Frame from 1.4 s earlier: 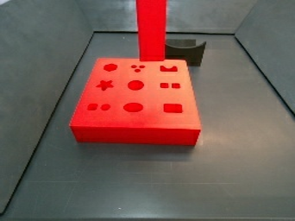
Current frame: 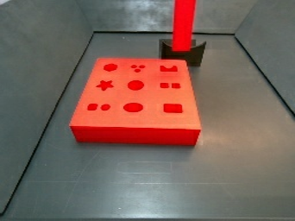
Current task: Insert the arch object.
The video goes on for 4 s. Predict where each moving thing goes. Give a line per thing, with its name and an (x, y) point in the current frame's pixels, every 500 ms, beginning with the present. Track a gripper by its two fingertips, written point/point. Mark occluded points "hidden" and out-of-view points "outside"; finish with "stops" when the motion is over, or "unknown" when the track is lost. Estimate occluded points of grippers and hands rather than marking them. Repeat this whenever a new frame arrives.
red arch peg: (184, 11) (173, 21) (174, 23) (173, 28) (172, 30) (171, 33) (171, 37) (172, 43) (171, 50)
gripper: outside (183, 1)/(164, 2) (184, 3)/(165, 4) (183, 8)/(164, 8) (183, 11)/(164, 11) (181, 16)/(162, 16) (181, 18)/(162, 17) (183, 25)/(164, 25) (180, 39)/(163, 38)

